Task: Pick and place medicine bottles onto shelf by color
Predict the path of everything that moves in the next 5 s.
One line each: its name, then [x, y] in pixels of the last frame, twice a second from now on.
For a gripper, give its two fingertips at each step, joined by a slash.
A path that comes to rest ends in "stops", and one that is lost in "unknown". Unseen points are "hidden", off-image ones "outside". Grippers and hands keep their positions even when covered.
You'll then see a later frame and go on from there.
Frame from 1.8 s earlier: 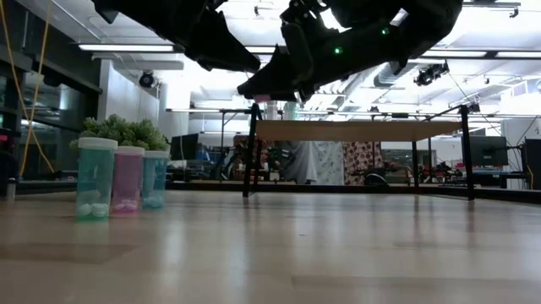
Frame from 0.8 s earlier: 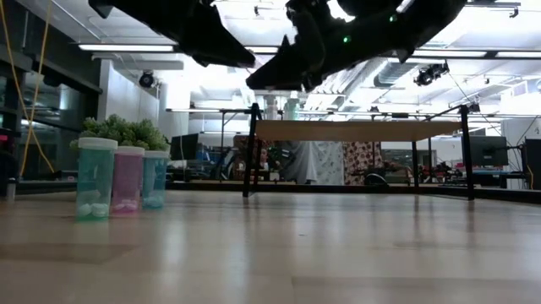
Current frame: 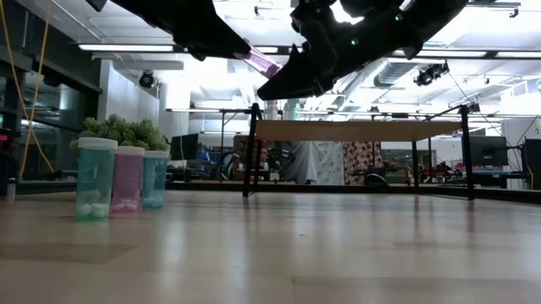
pink medicine bottle with white cap: [261, 62] [261, 68] [261, 74] [261, 79] [261, 79] [262, 79] [263, 83] [293, 85] [304, 73] [295, 77] [293, 95]
robot's left gripper: [252, 60]/[252, 57] [238, 79]/[240, 79] [242, 77]/[243, 75] [252, 74]/[253, 72] [254, 75]/[255, 72] [254, 75]/[255, 72] [253, 76]/[254, 73] [229, 50]/[230, 42] [226, 25]/[227, 14] stops
robot's right gripper: [258, 93]/[260, 96] [258, 92]/[261, 98] [258, 96]/[267, 103] [253, 85]/[259, 94] [252, 81]/[256, 88] [253, 83]/[255, 86] [253, 83]/[255, 87] [284, 105]/[285, 106] [316, 48]/[317, 53] [286, 93]/[291, 96] [284, 100]/[290, 103]

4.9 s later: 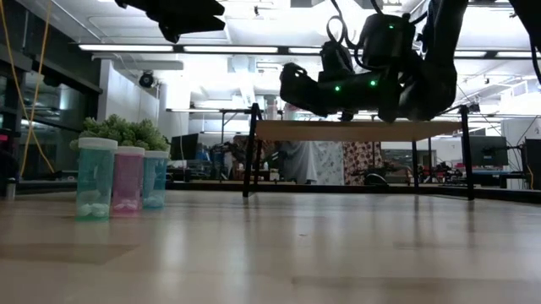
pink medicine bottle with white cap: [292, 95] [293, 97] [294, 100] [295, 102] [298, 103] [290, 149] [280, 182] [274, 186] [268, 189] stops
robot's right gripper: [283, 99]/[289, 101] [285, 105]/[291, 107] [283, 107]/[292, 109] [285, 108]/[293, 110] [284, 109]/[297, 112] [284, 109]/[298, 112] [285, 104]/[299, 108] [281, 71]/[295, 74] [284, 157]/[290, 155] [276, 171]/[284, 171] [257, 173]/[257, 173]

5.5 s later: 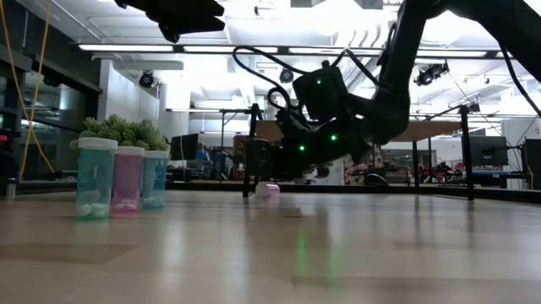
pink medicine bottle with white cap: [267, 190] [265, 190] [257, 191] [251, 194] [259, 197] [259, 197] [259, 197] [259, 197] [269, 197] [277, 197] [283, 197]
robot's right gripper: [260, 173]/[260, 173] [259, 182]/[259, 182] [250, 189]/[250, 189] [246, 189]/[246, 189] [251, 142]/[251, 142] [280, 158]/[269, 150] [285, 195]/[261, 182] [280, 202]/[252, 189] [285, 204]/[261, 193] [295, 206]/[275, 201] [288, 205]/[266, 196]

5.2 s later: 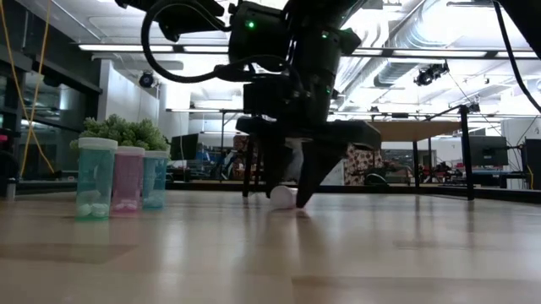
pink medicine bottle with white cap: [285, 198] [287, 197] [293, 190] [306, 175] [319, 159] [310, 109] [291, 66] [293, 89] [292, 100] [292, 104] [292, 106]
robot's right gripper: [297, 206]/[271, 198] [296, 206]/[275, 199] [288, 203]/[275, 199] [331, 185]/[322, 182] [376, 204]/[367, 200] [287, 81]/[288, 82] [287, 48]/[293, 52] [283, 79]/[290, 82] [287, 87]/[294, 90] [286, 92]/[293, 95] [284, 97]/[291, 100]

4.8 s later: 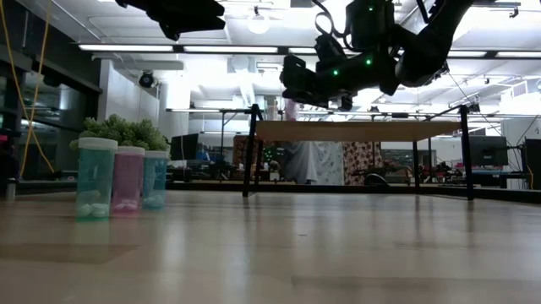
pink medicine bottle with white cap: [292, 106] [292, 108] [291, 113] [291, 116] [293, 116] [294, 117] [295, 117] stops
robot's right gripper: [284, 96]/[291, 99] [284, 98]/[294, 101] [282, 97]/[299, 101] [281, 91]/[297, 92] [289, 117]/[295, 103] [287, 117]/[291, 102] [285, 127]/[287, 111] [286, 124]/[287, 107] [288, 122]/[289, 108] stops

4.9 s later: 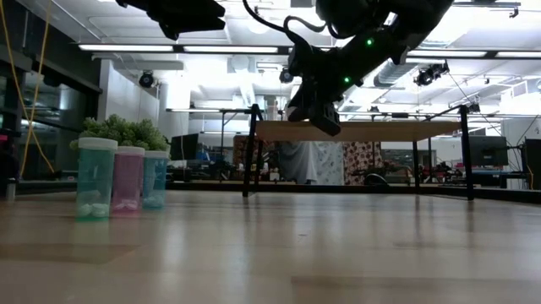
pink medicine bottle with white cap: [298, 116] [302, 117] [300, 165] [299, 193] [300, 194] [301, 194] [302, 191] [303, 184] [303, 177] [325, 135] [295, 43]
robot's left gripper: [225, 26]/[227, 18] [225, 26]/[227, 18] [225, 26]/[227, 18] [225, 26]/[227, 18] [225, 27]/[226, 19] [225, 27]/[226, 19] [225, 27]/[226, 19] [225, 27]/[226, 19] [224, 30]/[225, 22] [224, 31]/[226, 22] [279, 52]/[278, 40]
robot's right gripper: [289, 119]/[289, 110] [287, 112]/[287, 107] [288, 94]/[288, 94] [287, 104]/[290, 101] [290, 155]/[313, 162] [288, 188]/[313, 197] [287, 191]/[313, 200] [290, 192]/[312, 200] [296, 181]/[304, 184] [318, 140]/[324, 143] [291, 44]/[292, 52]

